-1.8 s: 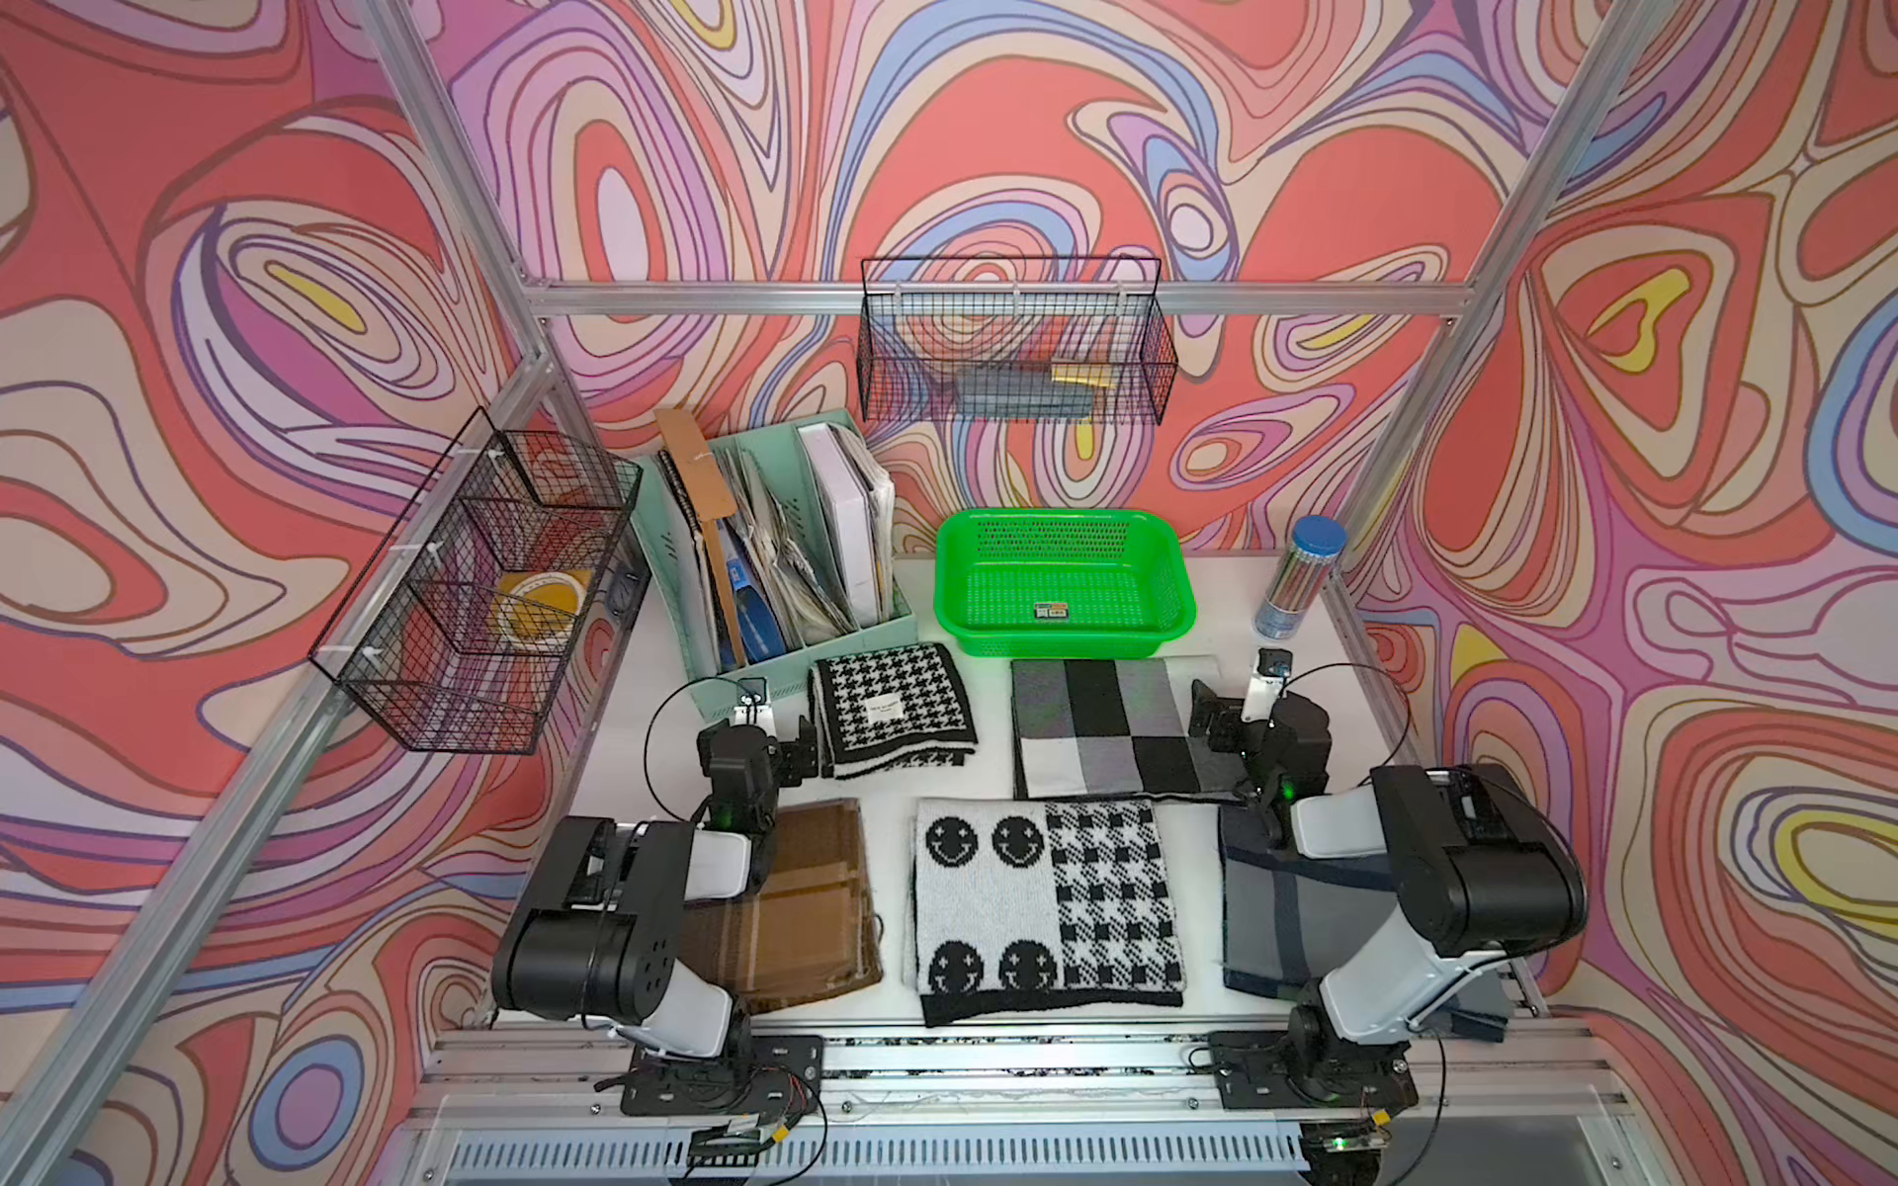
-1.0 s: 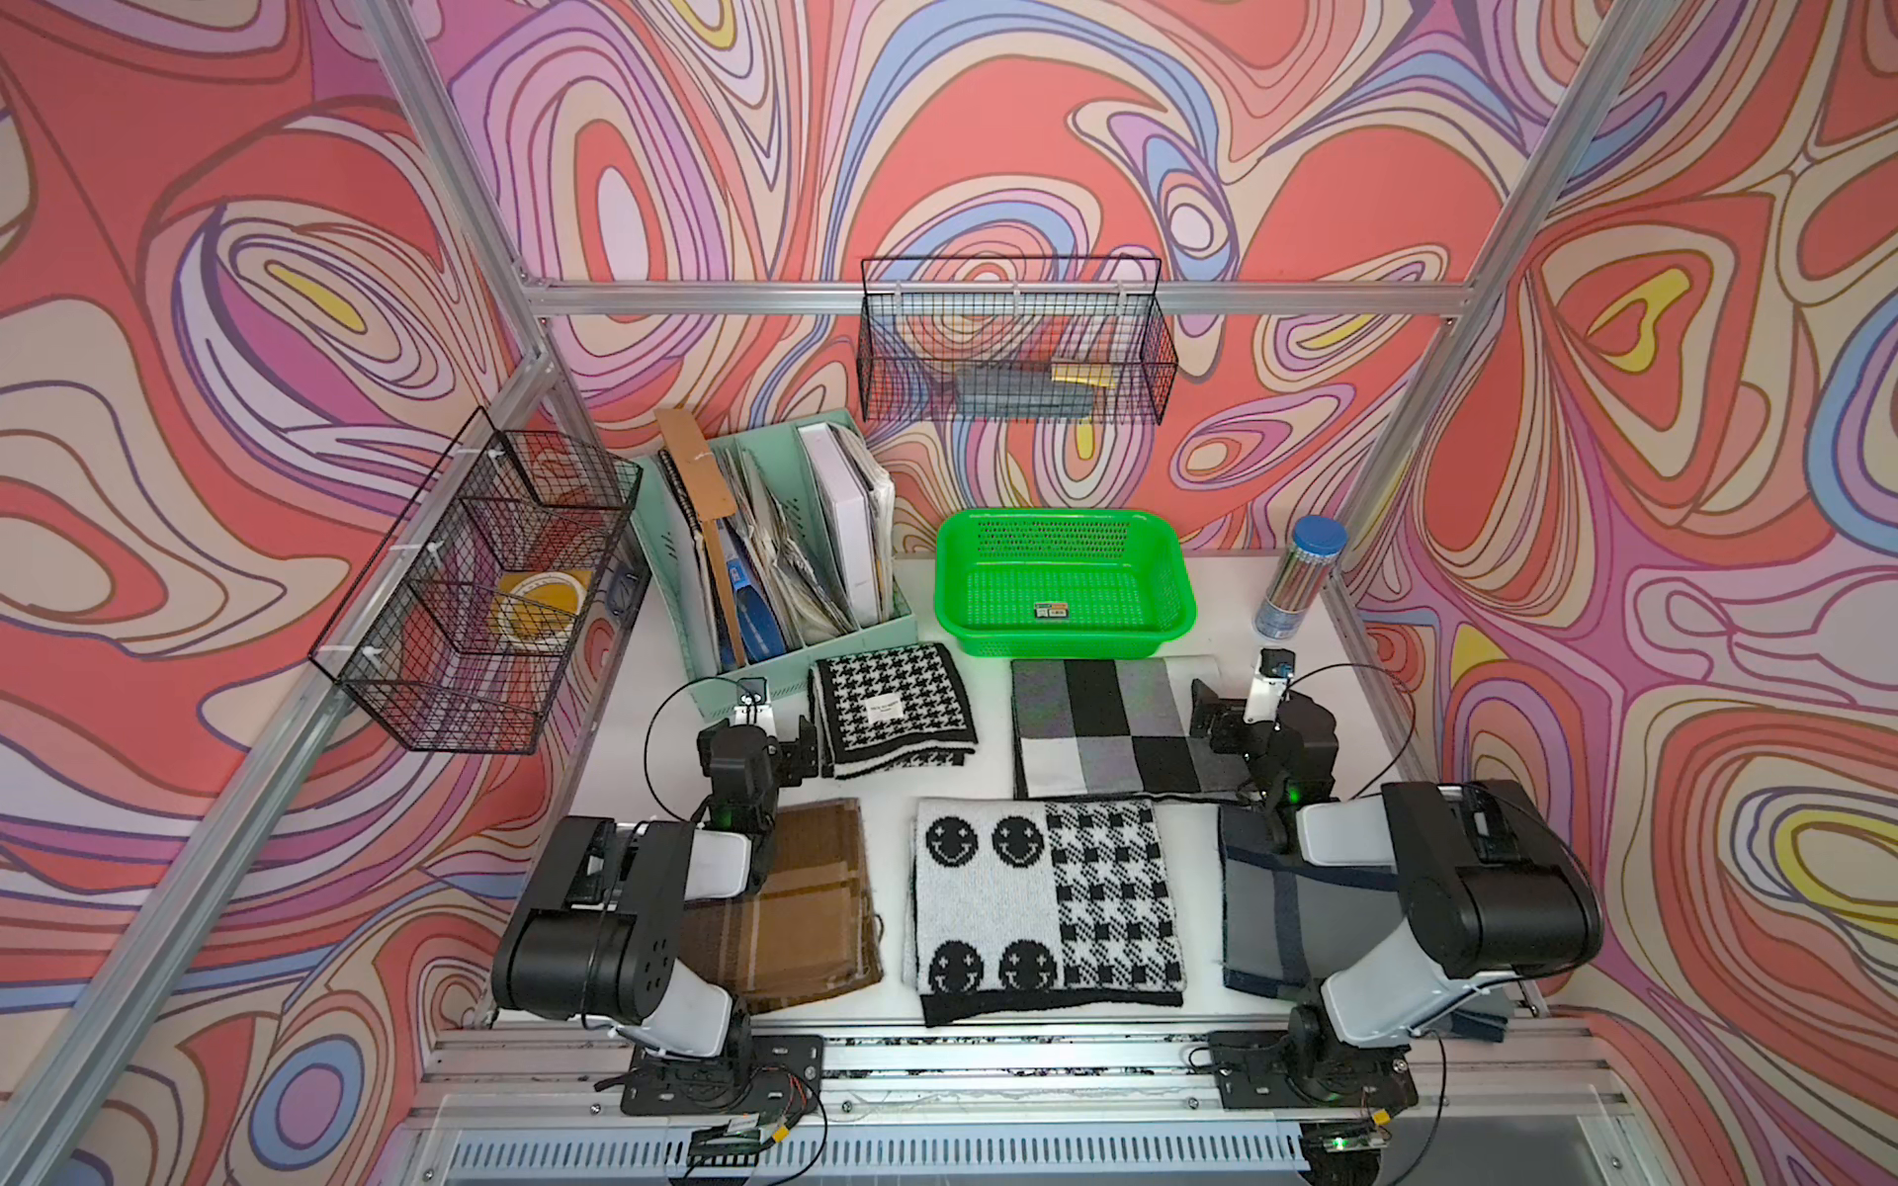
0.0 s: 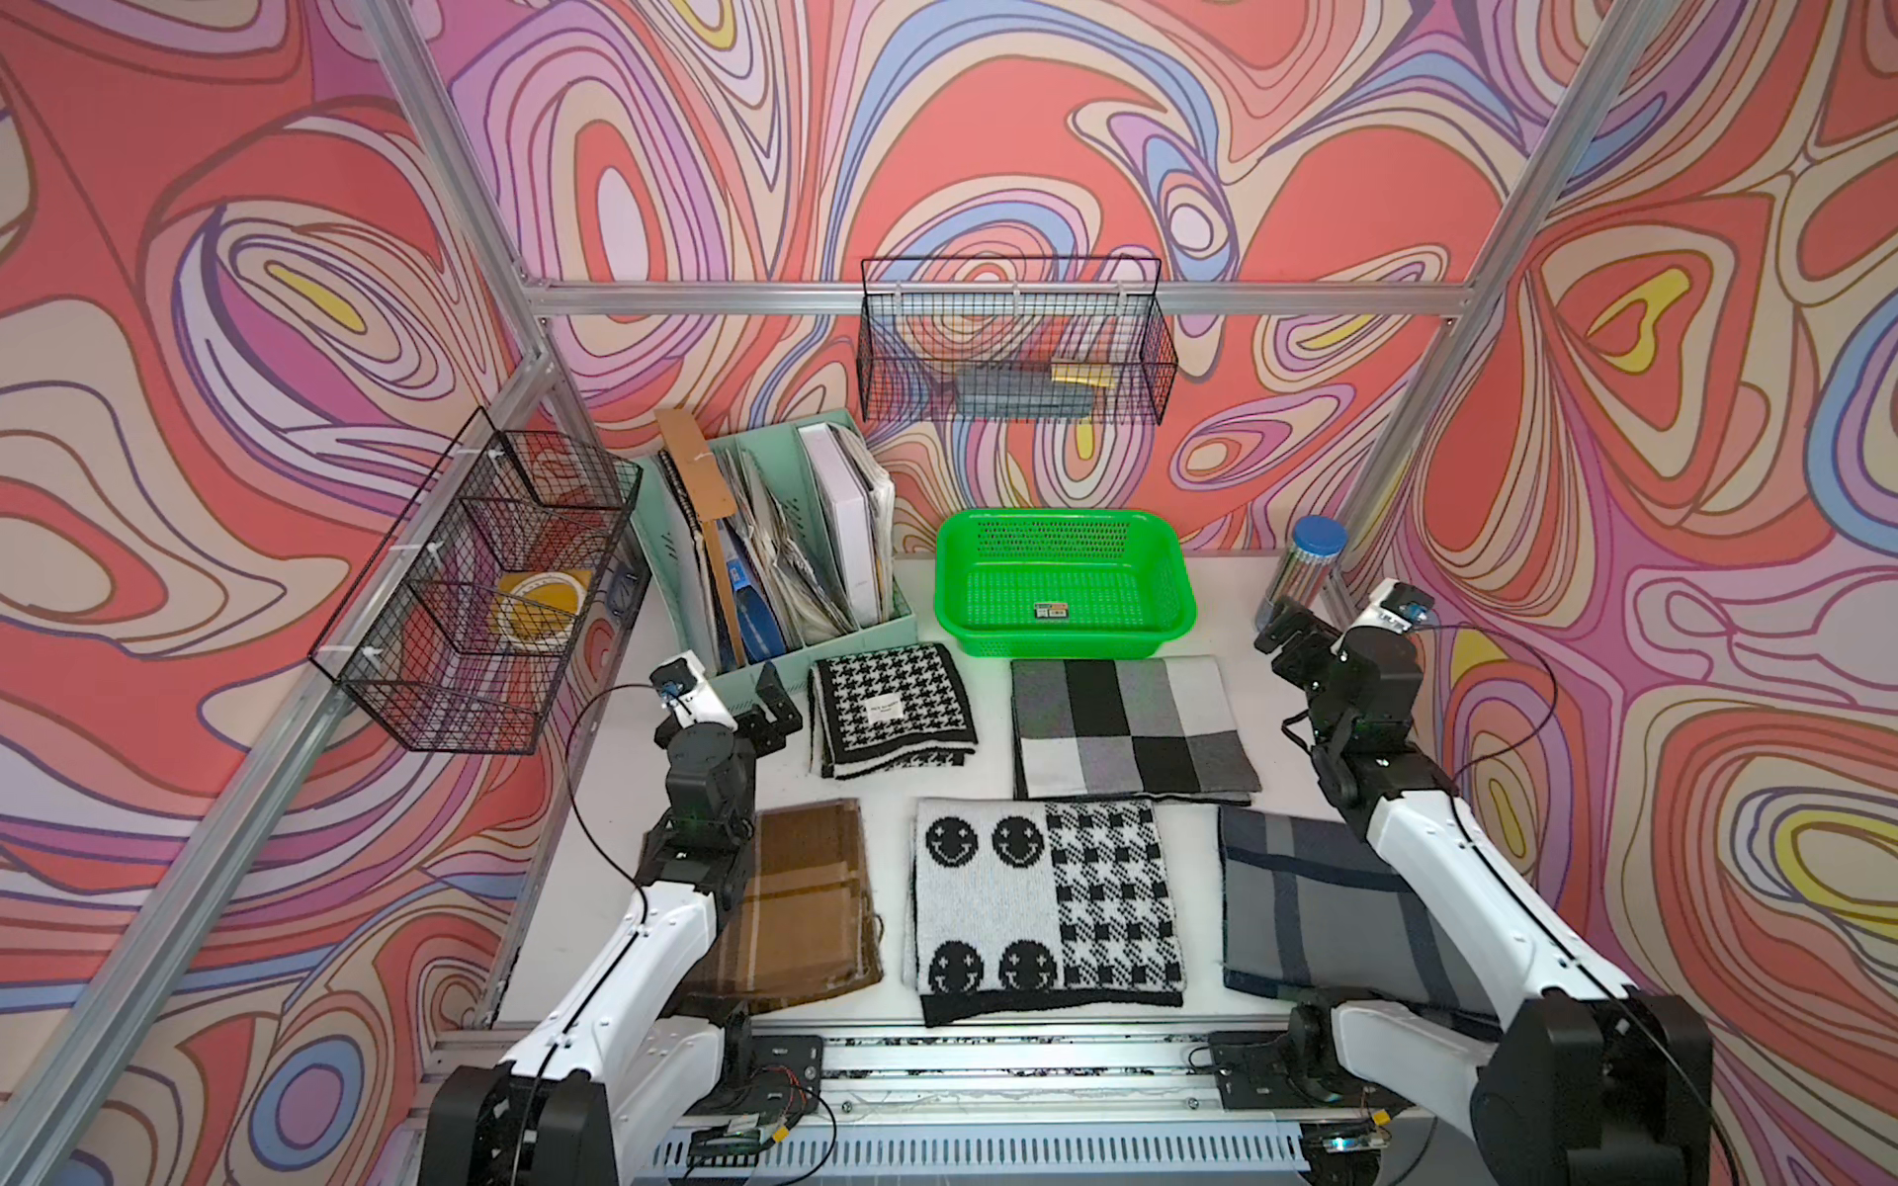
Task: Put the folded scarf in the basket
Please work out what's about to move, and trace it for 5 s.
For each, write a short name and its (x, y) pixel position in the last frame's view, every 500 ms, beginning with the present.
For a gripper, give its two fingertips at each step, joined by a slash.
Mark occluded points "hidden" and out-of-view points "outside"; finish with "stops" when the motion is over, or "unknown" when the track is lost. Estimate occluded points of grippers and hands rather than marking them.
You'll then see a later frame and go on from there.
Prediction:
robot's left gripper: (699, 694)/(771, 666) (807, 680)/(857, 654) (985, 665)/(1022, 657) (1011, 708)/(1043, 702) (999, 719)/(1037, 712) (1000, 734)/(1036, 729) (1028, 734)/(1030, 734) (1058, 740)/(1061, 740) (1084, 723)/(1087, 723) (1077, 715)/(1080, 715) (1031, 708)/(1069, 706)
robot's right gripper: (1283, 603)/(1349, 643) (1267, 655)/(1324, 703) (1254, 669)/(1290, 707) (1236, 676)/(1264, 706) (1214, 677)/(1241, 704) (1204, 680)/(1229, 703) (1206, 697)/(1207, 699) (1215, 685)/(1218, 687) (1235, 672)/(1238, 673) (1245, 670)/(1248, 671) (1232, 688)/(1235, 690)

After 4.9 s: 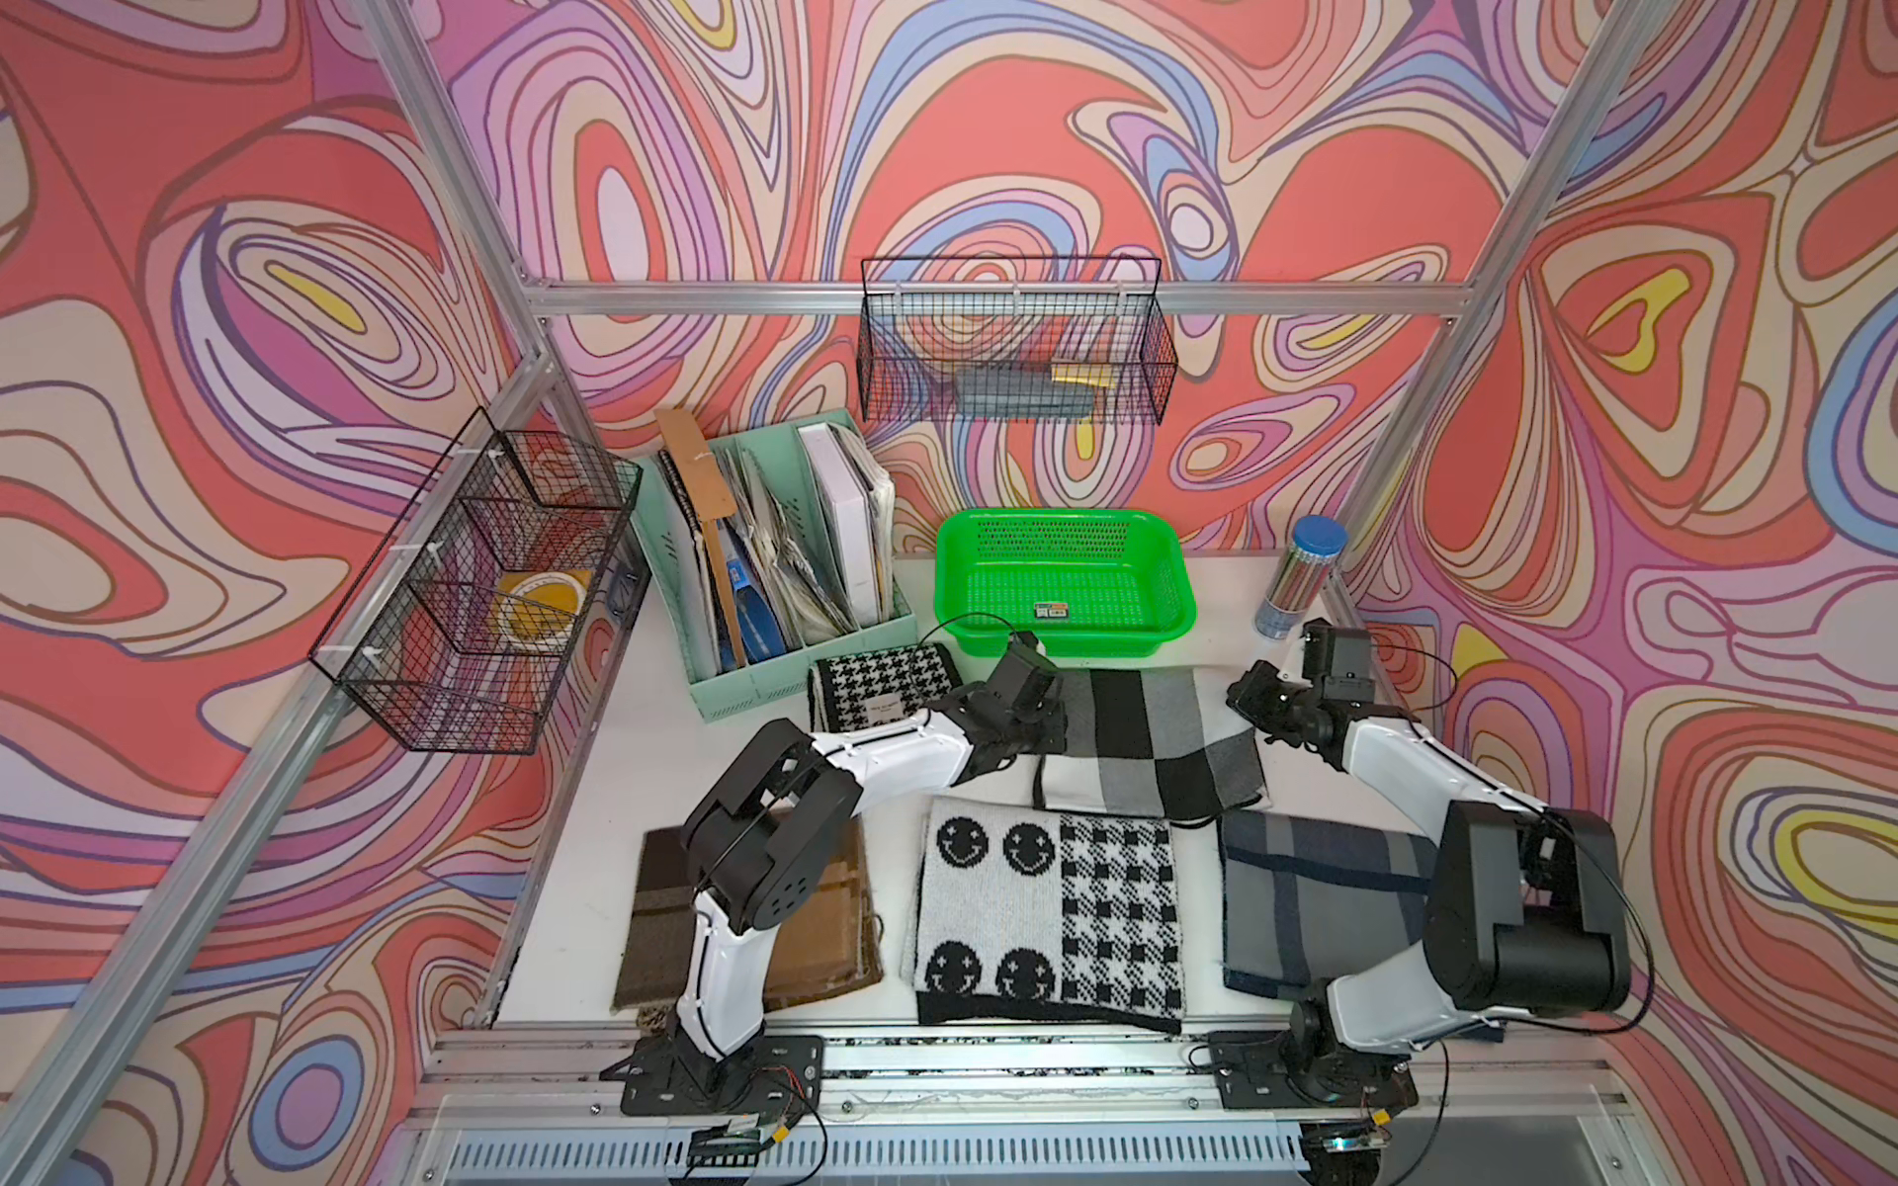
black and grey checked scarf: (1148, 741) (1148, 741) (1148, 741) (1152, 739) (1157, 737) (1151, 717) (1128, 670) (1091, 616) (1079, 592) (1076, 582) (1071, 570)
robot's left gripper: (1043, 722)/(1067, 722) (1022, 705)/(1067, 702) (1033, 718)/(1068, 717) (1064, 717)/(1067, 717) (1085, 718)/(1090, 718) (1081, 696)/(1086, 697) (1057, 647)/(1063, 649) (1021, 574)/(1026, 574) (1008, 552)/(1013, 552) (1001, 543)/(1005, 543) (995, 529)/(999, 529)
robot's right gripper: (1234, 691)/(1236, 692) (1231, 688)/(1233, 690) (1230, 686)/(1233, 688) (1228, 686)/(1230, 688) (1242, 681)/(1244, 682) (1256, 663)/(1258, 664) (1235, 606)/(1237, 608) (1175, 535)/(1177, 537) (1157, 527)/(1159, 528) (1164, 492)/(1165, 494) (1146, 514)/(1148, 515)

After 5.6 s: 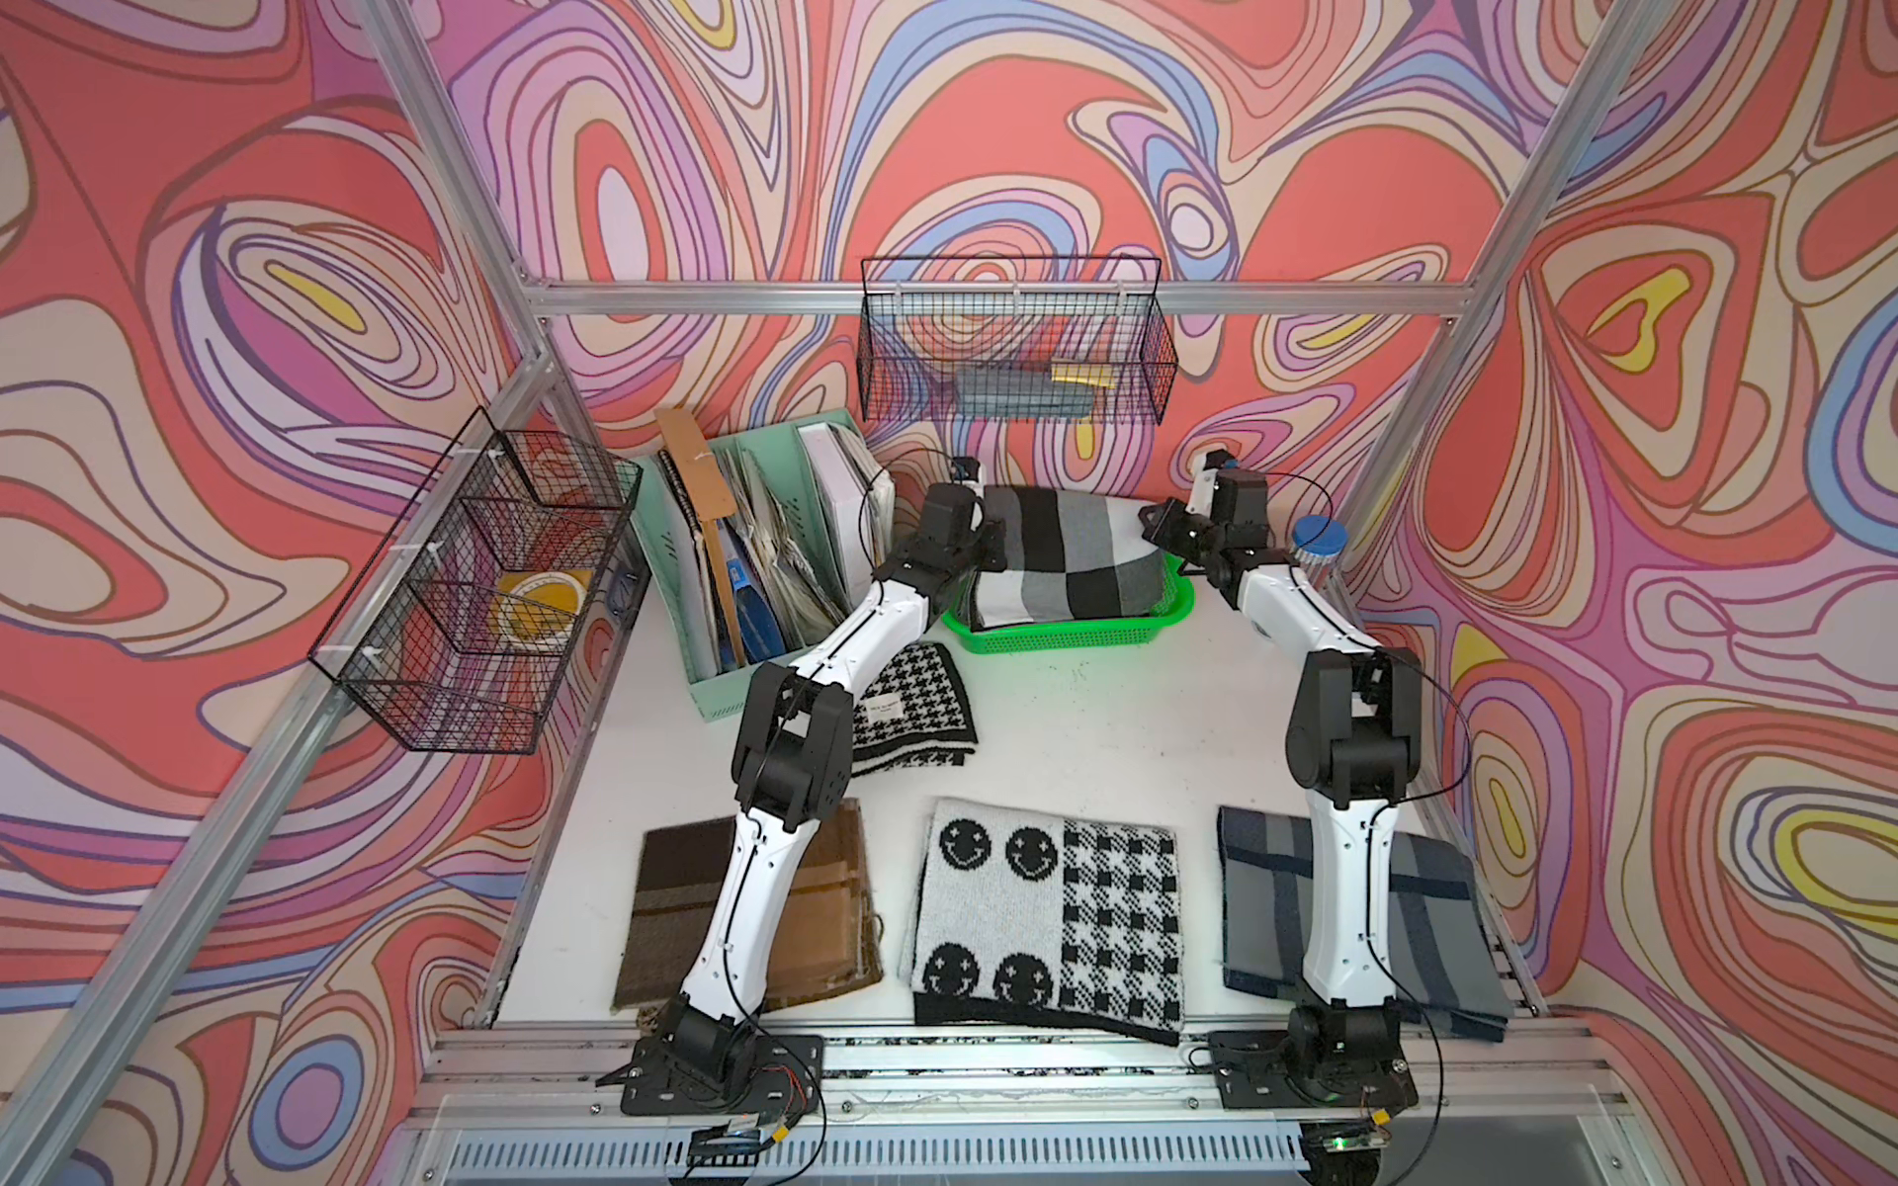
black and grey checked scarf: (1065, 554) (1065, 562) (1063, 567) (1062, 572) (1062, 572) (1062, 572) (1062, 572) (1063, 572) (1068, 581) (1080, 598) (1094, 600)
green plastic basket: (1062, 572) (1062, 572) (1062, 572) (1062, 572) (1062, 572) (1062, 572) (1062, 572) (1063, 572) (1068, 583) (1080, 599) (1094, 598)
robot's left gripper: (994, 526)/(998, 526) (986, 548)/(990, 548) (963, 541)/(1007, 544) (982, 496)/(1034, 497) (943, 603)/(993, 602) (919, 615)/(963, 610) (930, 602)/(965, 598) (938, 611)/(958, 609) (946, 609)/(954, 608) (962, 651)/(964, 651) (948, 654)/(982, 651)
robot's right gripper: (1145, 512)/(1147, 513) (1141, 518)/(1143, 519) (1135, 499)/(1160, 512) (1167, 495)/(1195, 512) (1174, 582)/(1203, 604) (1183, 583)/(1212, 602) (1180, 580)/(1202, 592) (1182, 583)/(1196, 590) (1187, 598)/(1200, 605) (1200, 636)/(1213, 643) (1212, 642)/(1221, 646)

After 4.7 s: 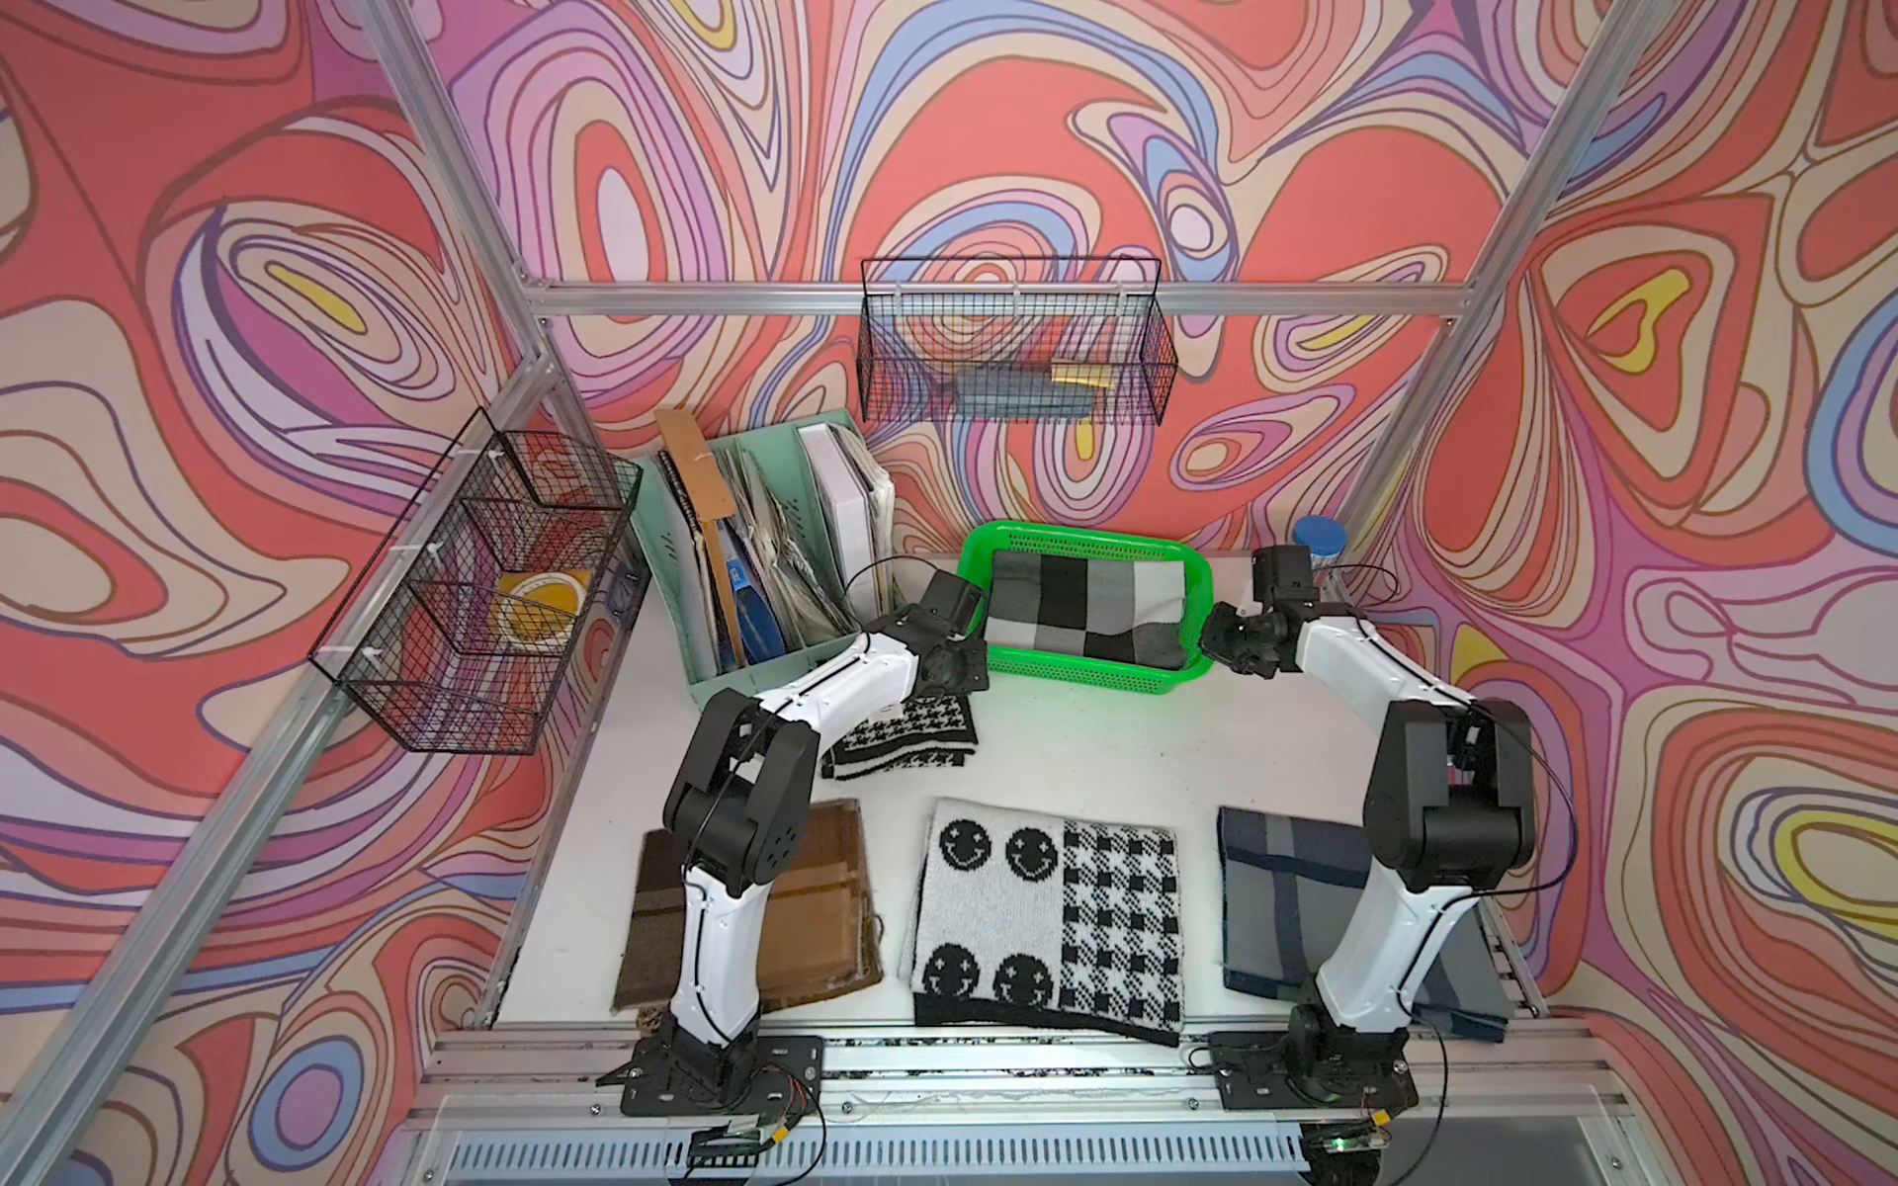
black and grey checked scarf: (1085, 605) (1100, 596) (1102, 592) (1104, 590) (1107, 591) (1109, 593) (1109, 593) (1109, 593) (1101, 624) (1093, 655) (1090, 661)
green plastic basket: (1085, 605) (1100, 593) (1102, 591) (1104, 590) (1107, 591) (1109, 593) (1109, 593) (1109, 593) (1104, 621) (1098, 650) (1094, 655)
robot's left gripper: (966, 675)/(968, 675) (949, 625)/(993, 619) (955, 592)/(995, 586) (972, 602)/(981, 600) (974, 651)/(979, 650) (961, 582)/(1002, 577) (961, 591)/(1001, 587) (977, 595)/(985, 593) (966, 636)/(976, 634) (952, 687)/(962, 684) (929, 692)/(975, 678)
robot's right gripper: (1204, 642)/(1218, 649) (1220, 636)/(1229, 640) (1221, 634)/(1229, 637) (1220, 634)/(1229, 638) (1220, 638)/(1229, 642) (1221, 641)/(1229, 645) (1220, 641)/(1228, 645) (1219, 640)/(1231, 646) (1216, 644)/(1233, 653) (1224, 653)/(1243, 663) (1238, 642)/(1280, 663)

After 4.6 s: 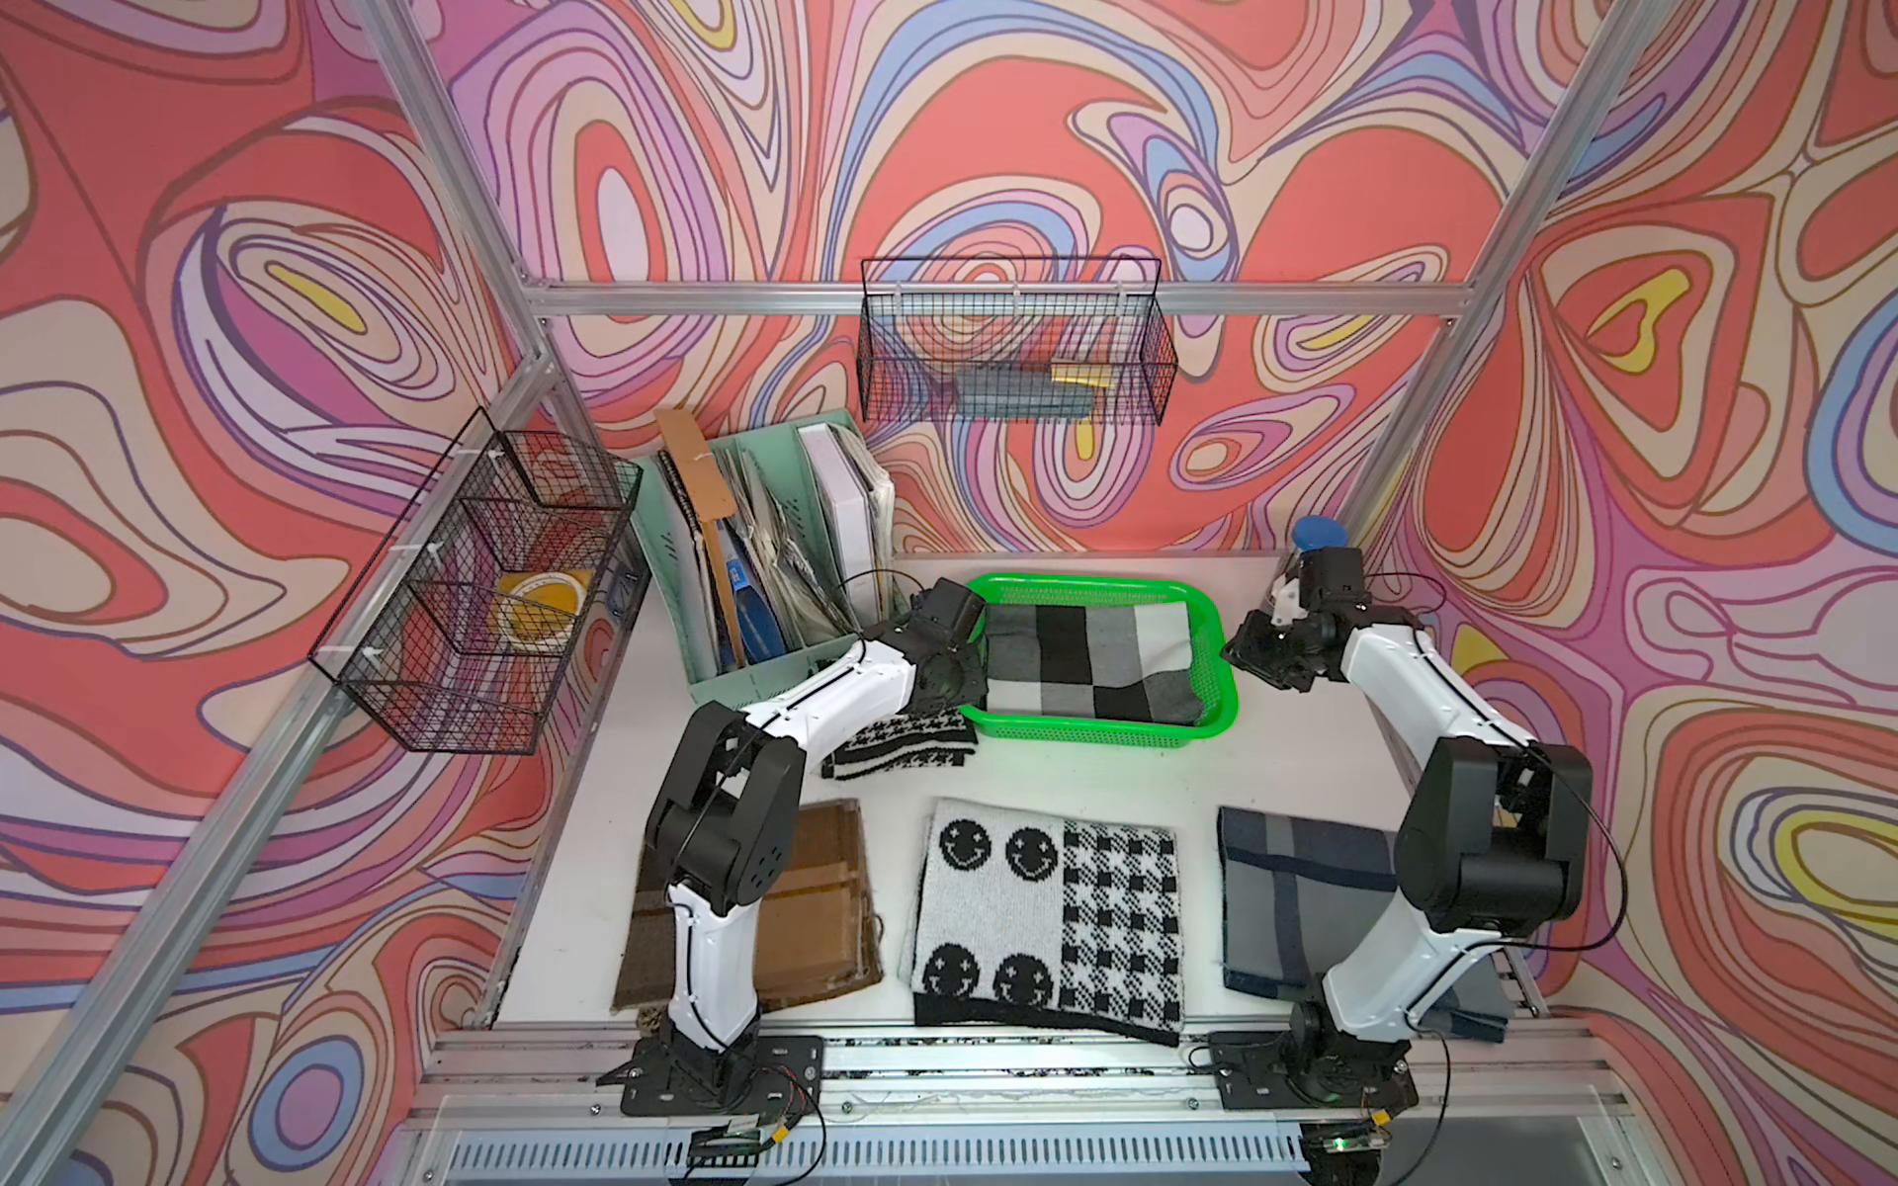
smiley and houndstooth scarf: (1047, 919) (1047, 919) (1047, 919) (1047, 919) (1047, 917) (1048, 878) (1069, 784) (1101, 667) (1105, 627) (1101, 635) (1097, 640)
robot's left gripper: (953, 689)/(963, 686) (922, 681)/(972, 666) (867, 819)/(930, 806) (885, 868)/(948, 858) (906, 873)/(960, 865) (936, 863)/(940, 863) (964, 754)/(969, 754) (1007, 626)/(1012, 625) (1018, 595)/(1023, 594) (1009, 604)/(1014, 603) (995, 611)/(1023, 605)
robot's right gripper: (1224, 653)/(1245, 664) (1246, 646)/(1292, 670) (1164, 776)/(1212, 799) (1137, 853)/(1186, 877) (1122, 871)/(1166, 894) (1125, 866)/(1128, 868) (1146, 725)/(1151, 726) (1197, 604)/(1201, 605) (1197, 587)/(1201, 588) (1176, 608)/(1180, 610) (1170, 601)/(1183, 606)

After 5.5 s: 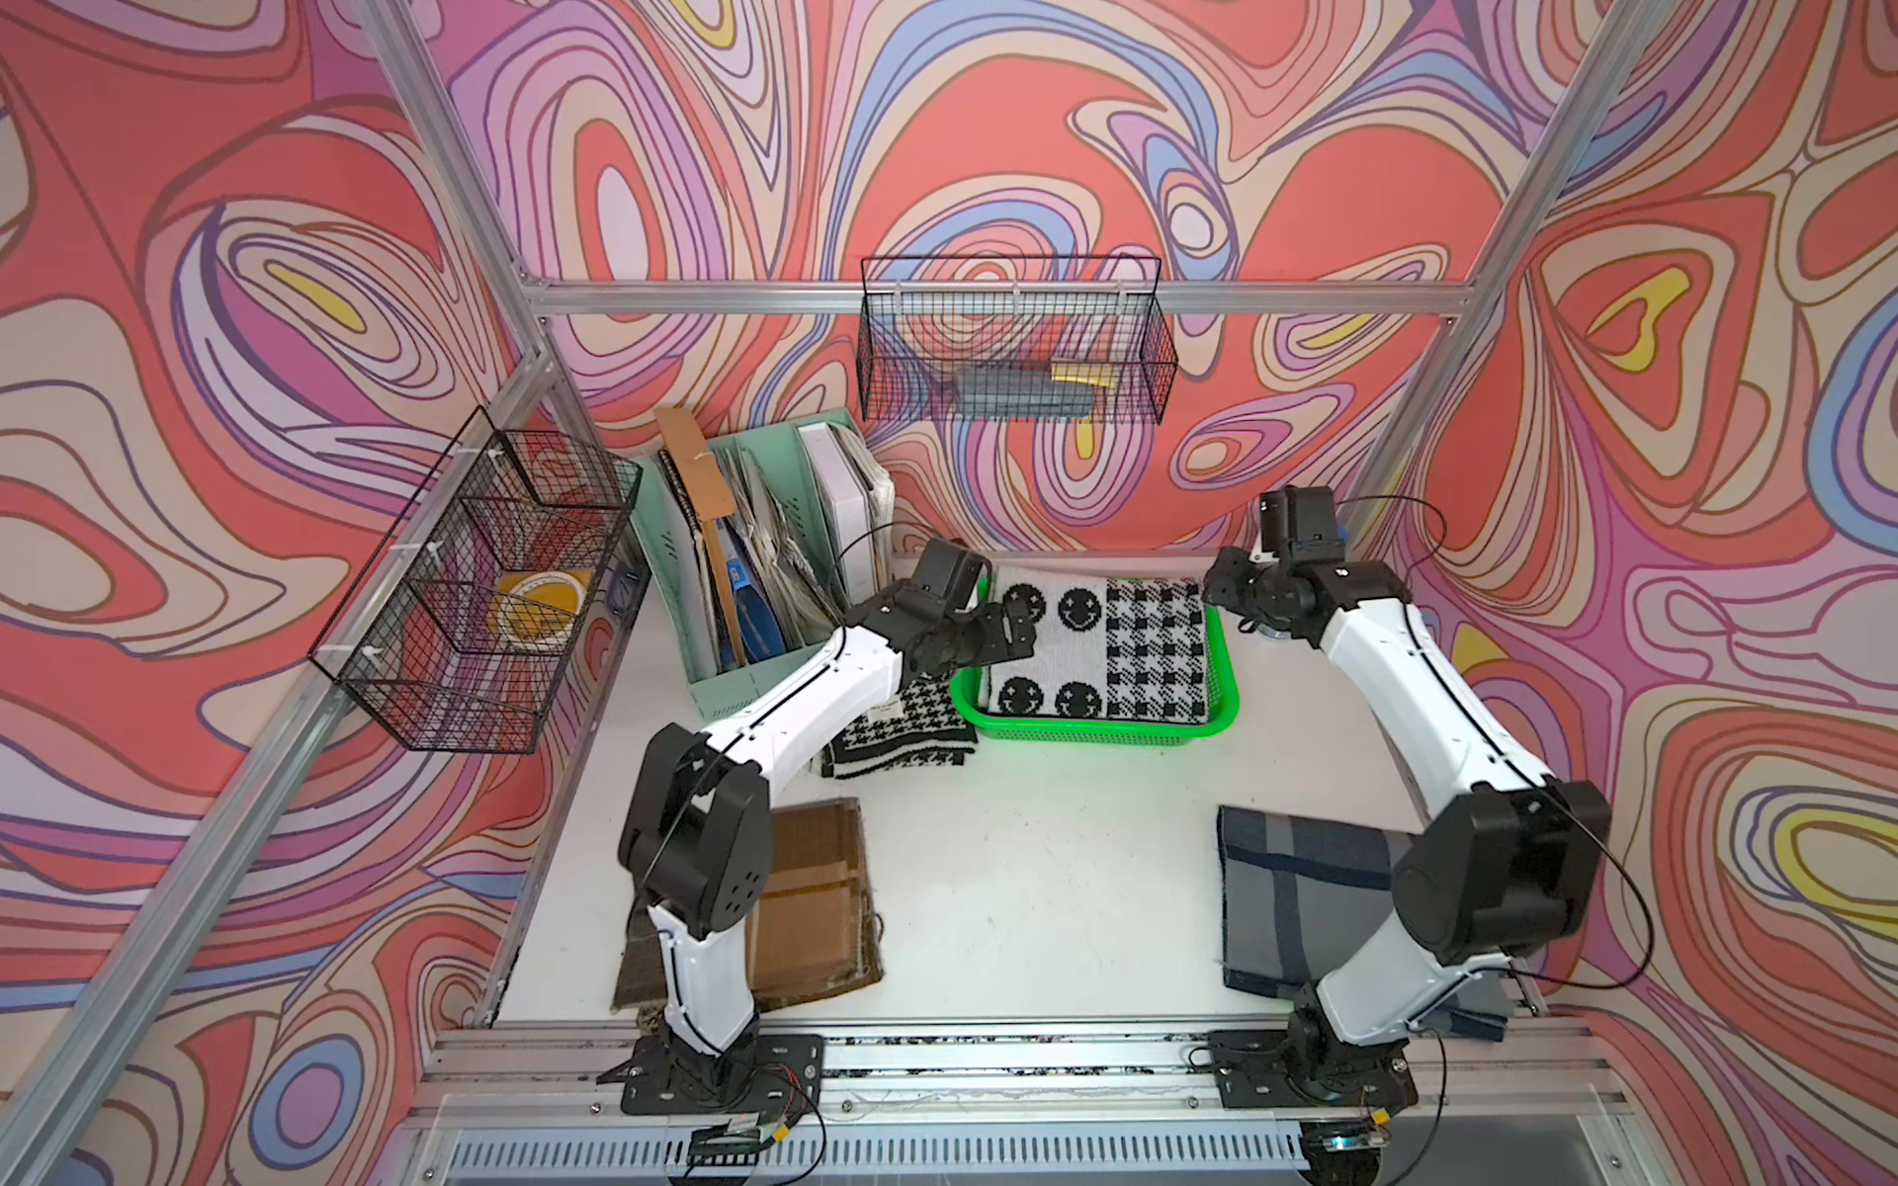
navy and grey plaid scarf: (1355, 919) (1355, 919) (1355, 919) (1352, 920) (1285, 919) (1070, 904) (1069, 904) (1068, 904) (1068, 896) (1075, 835) (1100, 744)
robot's left gripper: (970, 649)/(1036, 635) (1074, 815)/(1142, 824) (1183, 884)/(1252, 896) (1224, 893)/(1274, 896) (1180, 904)/(1184, 905) (930, 885)/(984, 881) (905, 882)/(975, 874) (926, 874)/(993, 863) (965, 875)/(970, 875) (984, 819)/(988, 818) (1015, 676)/(1020, 676)
robot's right gripper: (1210, 580)/(1249, 595) (1256, 675)/(1296, 696) (1284, 732)/(1321, 758) (1298, 760)/(1335, 788) (1292, 764)/(1330, 792) (1214, 795)/(1249, 818) (1165, 823)/(1208, 848) (1141, 843)/(1183, 865) (1140, 852)/(1143, 853) (1154, 795)/(1157, 796) (1195, 659)/(1199, 660)

